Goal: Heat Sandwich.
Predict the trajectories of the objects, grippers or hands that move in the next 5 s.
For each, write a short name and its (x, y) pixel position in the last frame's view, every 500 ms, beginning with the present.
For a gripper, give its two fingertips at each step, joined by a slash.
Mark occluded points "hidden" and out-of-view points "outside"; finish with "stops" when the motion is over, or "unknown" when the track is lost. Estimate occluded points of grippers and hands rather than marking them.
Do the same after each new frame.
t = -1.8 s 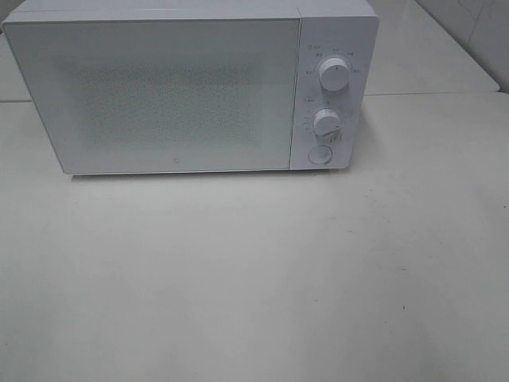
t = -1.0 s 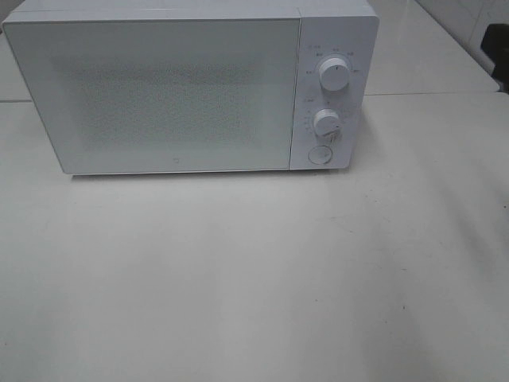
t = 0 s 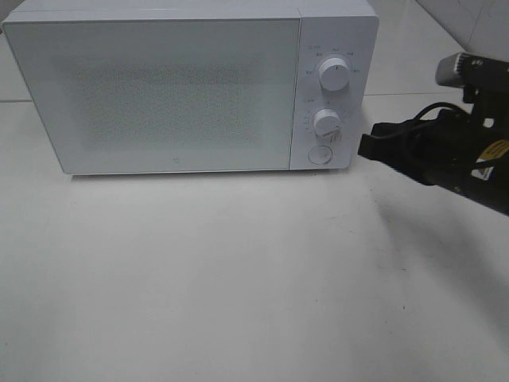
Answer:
white microwave door: (163, 97) (163, 97) (163, 97) (163, 97) (163, 97) (163, 97) (163, 97) (159, 110) (129, 145) (103, 170) (97, 175)
black robot gripper: (370, 140)/(375, 129) (347, 155)/(353, 149) (330, 150)/(331, 145) (321, 155)/(321, 148) (316, 160)/(316, 154) (318, 159)/(318, 154) stops

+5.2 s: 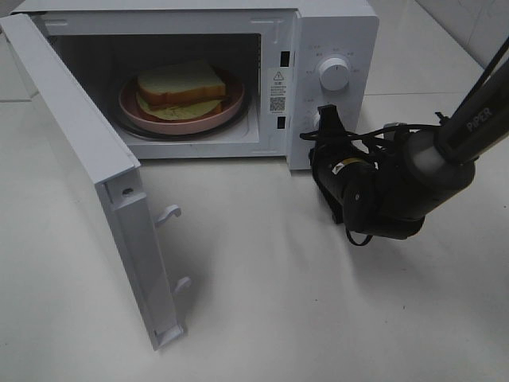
black robot gripper: (318, 157)/(318, 151) (341, 152)/(341, 146) (369, 139)/(368, 132) (394, 90)/(397, 80) (396, 62)/(401, 49) (430, 96)/(436, 105) (498, 145)/(506, 191) outside outside (422, 211)/(416, 154) (331, 183)/(347, 153)

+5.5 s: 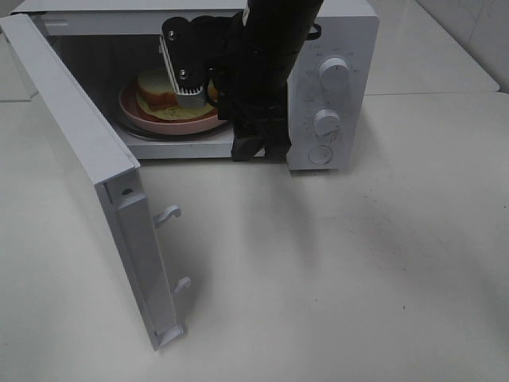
black robot gripper: (241, 155)/(278, 151) (219, 163)/(246, 161) (219, 159)/(246, 159) (212, 150)/(239, 151) (206, 150)/(230, 148) (202, 152)/(225, 149) (201, 149)/(223, 143) (207, 146)/(226, 137) (212, 147)/(226, 134) (213, 143)/(223, 128) (209, 141)/(215, 125)

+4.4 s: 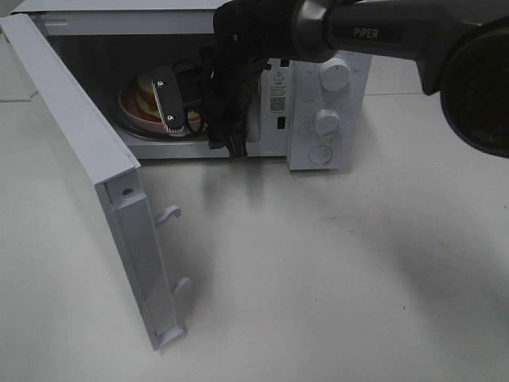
pink plate with sandwich: (181, 99) (182, 99) (183, 98) (187, 99) (192, 99) (192, 101) (187, 104) (181, 108) (177, 92) (188, 100) (187, 107)
black robot gripper: (214, 144)/(224, 129) (210, 141)/(216, 126) (205, 138)/(208, 123) (204, 136)/(206, 125) (205, 135)/(205, 127) (203, 137)/(204, 128) (197, 141)/(198, 132) (192, 145)/(192, 136) (188, 128)/(189, 119) (200, 138)/(200, 130) (212, 146)/(212, 137)

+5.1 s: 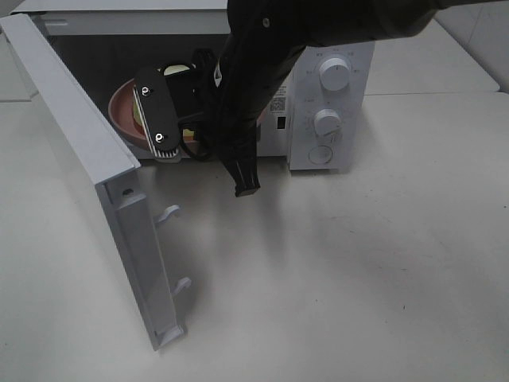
pink plate with sandwich: (189, 112) (228, 136) (267, 161) (306, 180) (348, 181) (390, 183) (460, 192) (503, 199) hidden hidden (507, 220)
black robot gripper: (217, 152)/(218, 143) (268, 179)/(268, 169) (318, 205)/(319, 194) (365, 228)/(366, 216) (396, 232)/(397, 220) (427, 236)/(429, 224) (457, 238)/(461, 228) (471, 225)/(478, 217) (472, 206)/(482, 199) (470, 201)/(482, 194) (453, 223)/(468, 215)

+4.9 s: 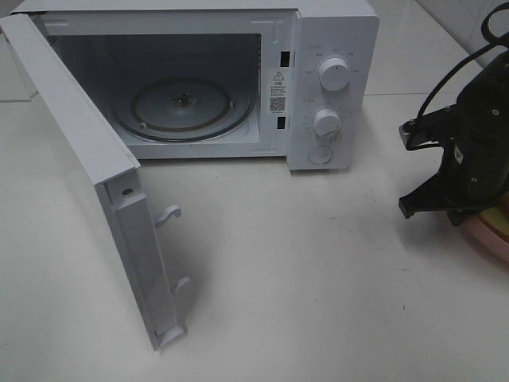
black robot gripper: (457, 222)/(469, 214) (439, 226)/(465, 217) (424, 201)/(478, 189) (430, 181)/(488, 169) (443, 171)/(497, 160) (469, 160)/(507, 151) outside outside outside outside outside

